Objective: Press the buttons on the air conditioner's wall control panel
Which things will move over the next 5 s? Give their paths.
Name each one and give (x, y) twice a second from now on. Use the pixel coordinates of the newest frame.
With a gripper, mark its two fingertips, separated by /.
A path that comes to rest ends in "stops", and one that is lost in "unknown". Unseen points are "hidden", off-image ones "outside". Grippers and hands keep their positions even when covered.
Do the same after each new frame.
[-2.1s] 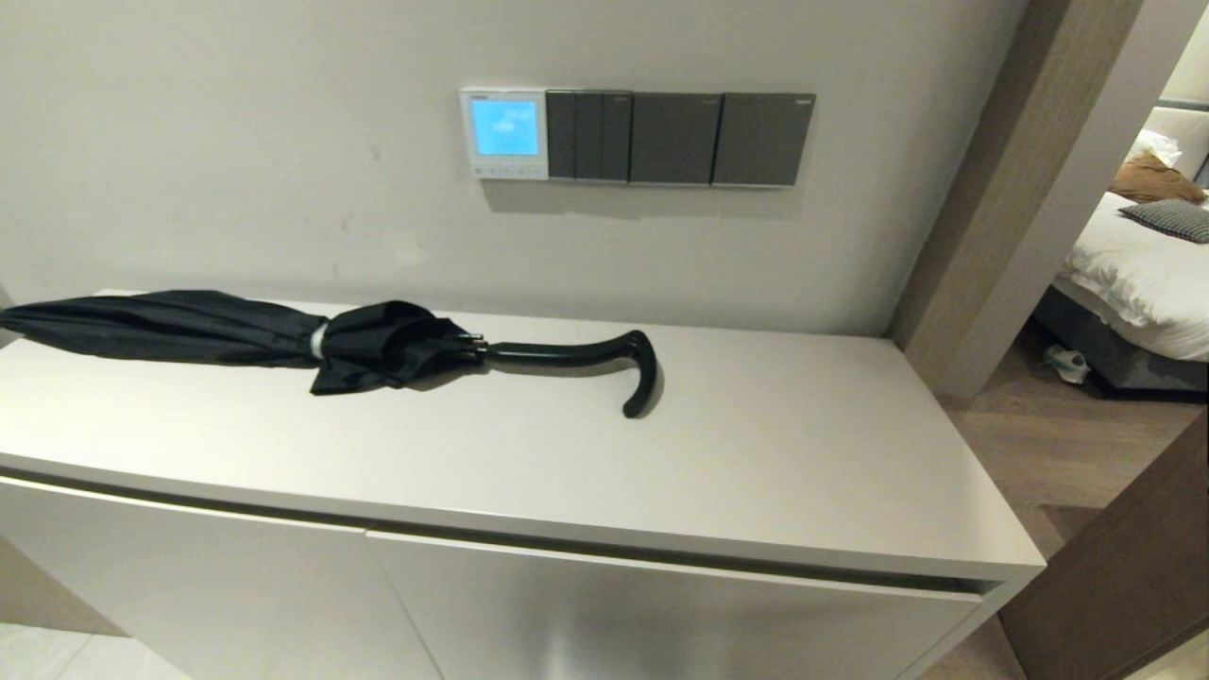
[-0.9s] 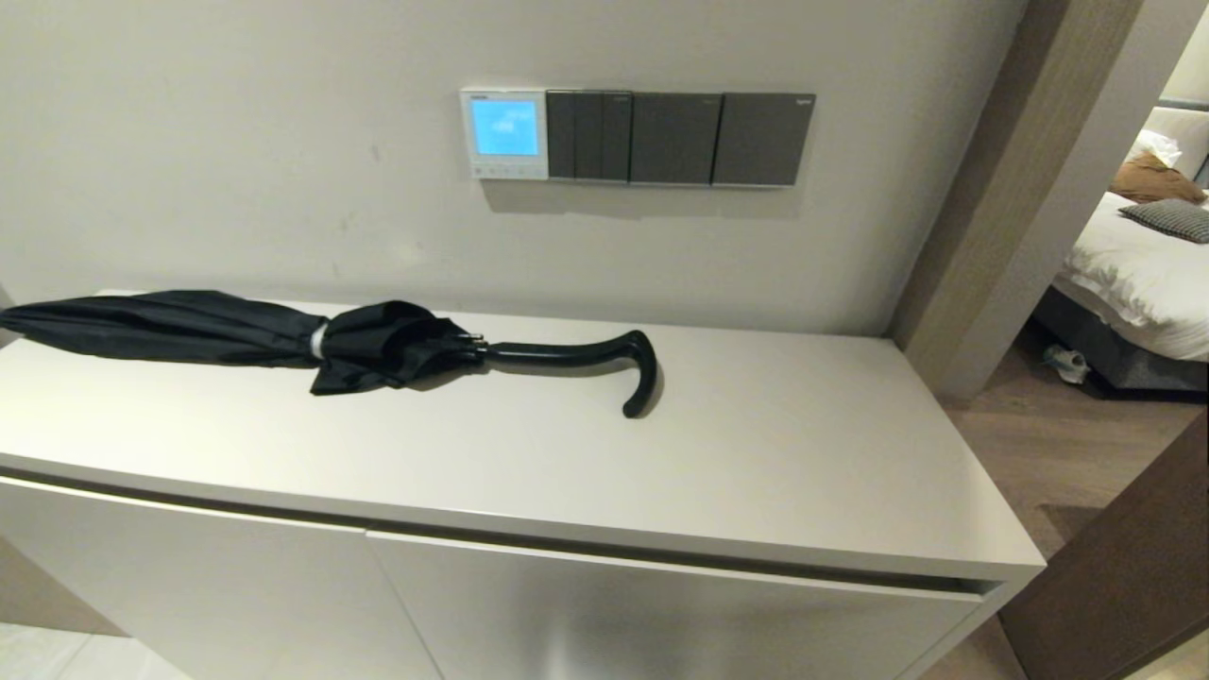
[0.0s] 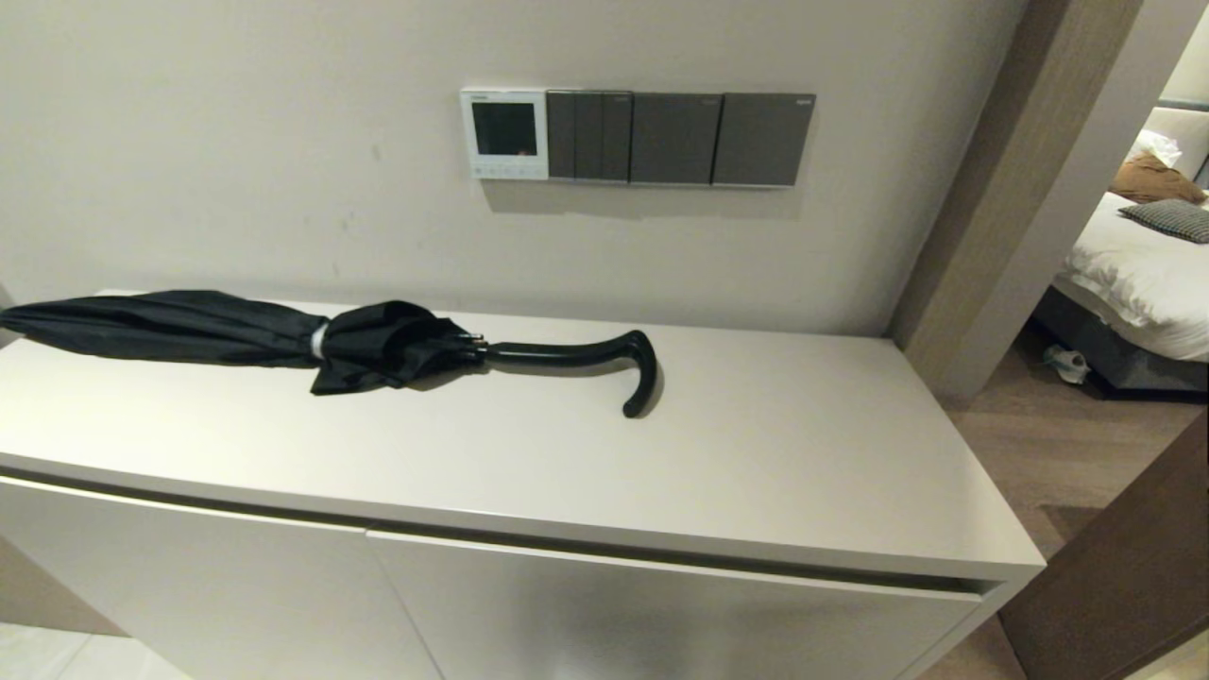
robot's left gripper: outside outside (194, 190)/(196, 189) (373, 178)/(374, 178) (468, 178)/(470, 178) (524, 210)/(525, 210) (527, 213)/(529, 213) (551, 194)/(552, 193) (549, 184)/(551, 184) (543, 183)/(545, 183) (534, 178)/(536, 178)

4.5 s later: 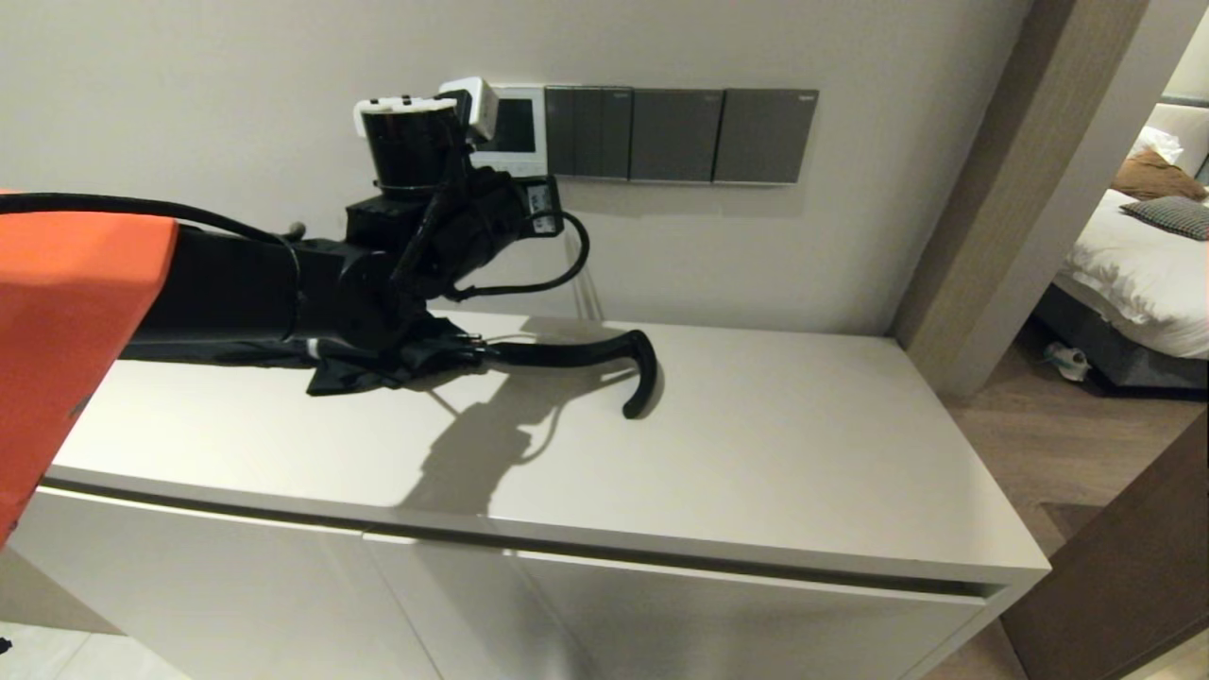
robot's left gripper: (543, 183)/(545, 183) (534, 177)/(536, 177) (528, 173)/(530, 173) (524, 183)/(526, 183) (516, 166)/(517, 166) (513, 162)/(514, 162) (519, 173)/(521, 173) (516, 175)/(518, 175) stops

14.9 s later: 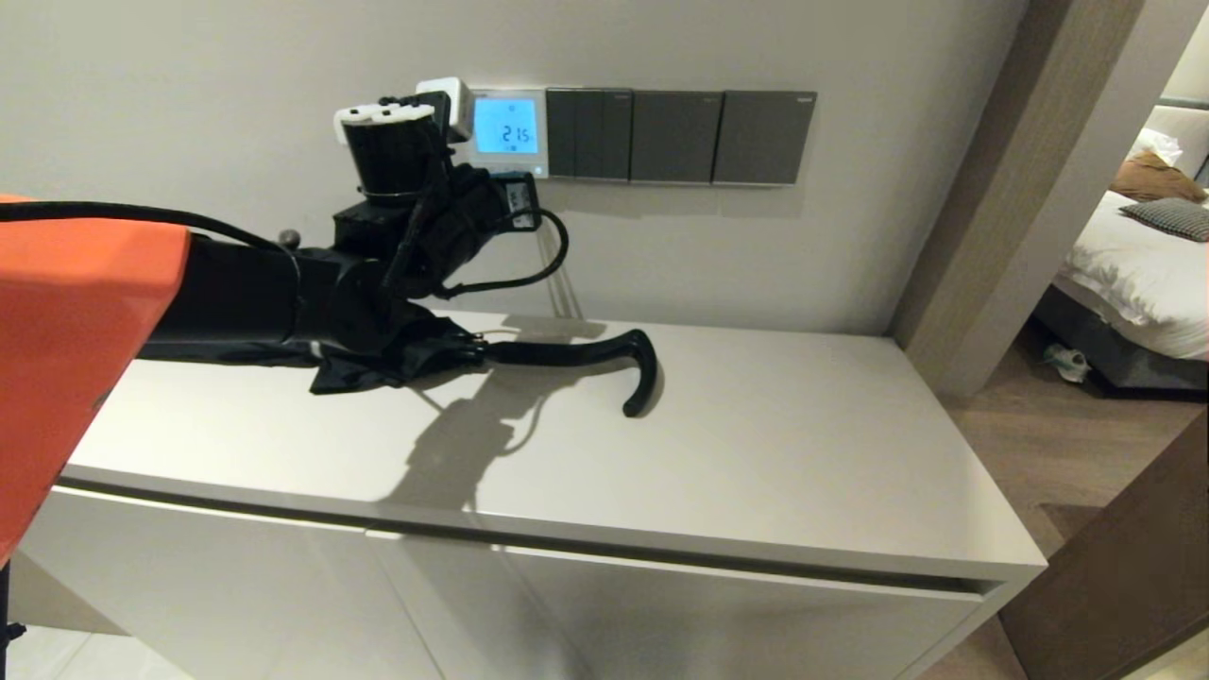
robot's left gripper: (512, 175)/(513, 175) (505, 175)/(507, 174) (396, 157)/(398, 157) (142, 184)/(144, 184) outside outside outside outside outside outside outside

